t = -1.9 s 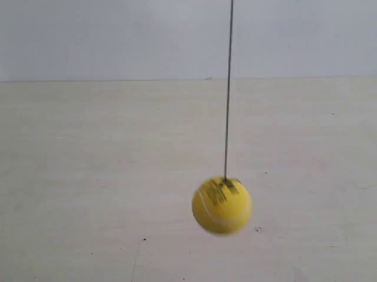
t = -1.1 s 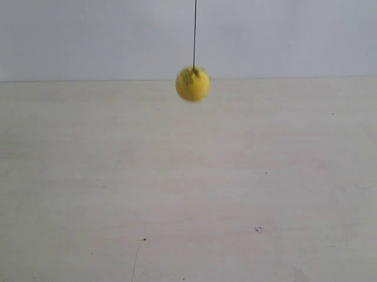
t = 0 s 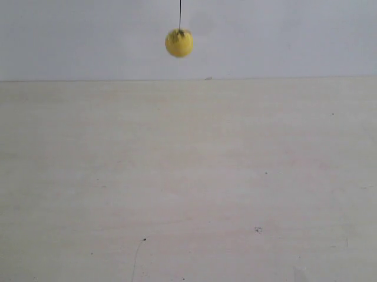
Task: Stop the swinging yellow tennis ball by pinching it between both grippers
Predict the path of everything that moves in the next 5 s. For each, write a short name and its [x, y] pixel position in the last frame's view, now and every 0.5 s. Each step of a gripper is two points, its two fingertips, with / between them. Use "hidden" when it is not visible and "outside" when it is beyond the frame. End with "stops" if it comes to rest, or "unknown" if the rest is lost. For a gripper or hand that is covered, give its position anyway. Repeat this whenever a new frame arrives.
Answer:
yellow tennis ball: [179, 43] [245, 212] [221, 189] [180, 59] [202, 143] [205, 137] [197, 56] [218, 95] [210, 93] [211, 93] [229, 125]
robot's left gripper: outside outside [70, 187]/[70, 191] [81, 193]/[81, 196] [114, 175]/[114, 178] [190, 182]/[190, 185] [213, 131]/[214, 133] [208, 111]/[209, 113] [199, 93]/[201, 96] [192, 75]/[194, 77] [186, 77]/[188, 79]
robot's right gripper: outside outside [368, 145]/[368, 145] [315, 146]/[315, 146] [281, 153]/[281, 153] [263, 162]/[263, 162] [264, 160]/[264, 160] [265, 153]/[265, 153] [262, 121]/[262, 121] [259, 87]/[259, 87] [252, 74]/[252, 74]

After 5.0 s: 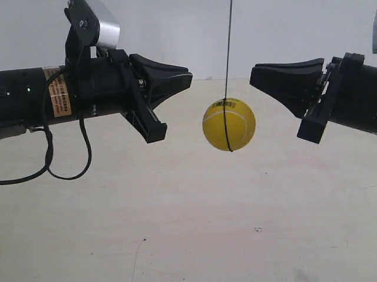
yellow tennis ball: [229, 125] [194, 121] [190, 141] [199, 135] [199, 106] [212, 95] [210, 108] [204, 113] [202, 110] [207, 111] [207, 108]
robot's left gripper: [186, 77]/[188, 79] [192, 107]/[194, 109] [190, 126]/[192, 129] [186, 115]/[187, 118] [162, 105]/[164, 107] [166, 98]/[168, 100] [173, 95]/[174, 98] [183, 104]/[184, 107] [184, 104]/[184, 107] [184, 107]/[185, 109] [184, 114]/[185, 116]
robot's right gripper: [252, 74]/[252, 74] [244, 102]/[244, 102] [211, 126]/[211, 126] [211, 128]/[211, 128] [214, 126]/[214, 126] [216, 126]/[216, 126] [237, 111]/[237, 111] [236, 117]/[236, 117] [237, 116]/[237, 116] [238, 108]/[238, 108] [238, 108]/[238, 108]

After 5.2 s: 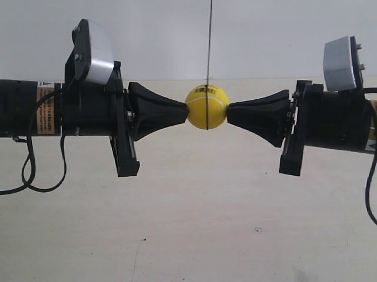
yellow tennis ball: [207, 107] [204, 104] [203, 106] [203, 106] [205, 126] [209, 133] [213, 140] [214, 141] [213, 135] [214, 128] [215, 132]
robot's left gripper: [184, 111]/[185, 114] [184, 111]/[185, 114] [181, 109]/[182, 111] [180, 109]/[181, 111] [131, 56]/[133, 58] outside stops
robot's right gripper: [229, 112]/[229, 112] [220, 115]/[220, 115] [223, 115]/[223, 115] [224, 115]/[224, 115] [283, 92]/[283, 92] [364, 43]/[364, 43] outside outside outside outside outside

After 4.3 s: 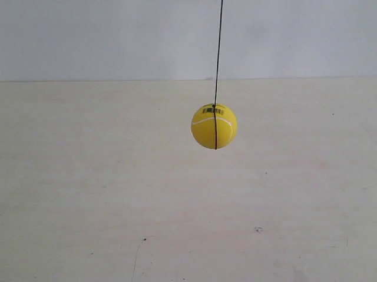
yellow tennis ball: [214, 126] [214, 130] [215, 135] [216, 139] [217, 141] [218, 143] [219, 148] [208, 150] [212, 147] [215, 149] [208, 144]

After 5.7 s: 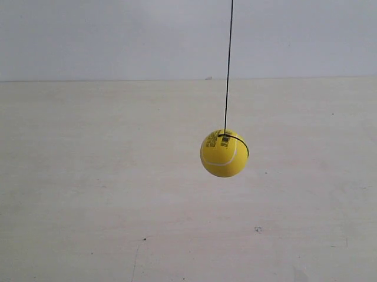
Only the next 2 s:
yellow tennis ball: [224, 153] [213, 156] [203, 144] [213, 148] [220, 157]

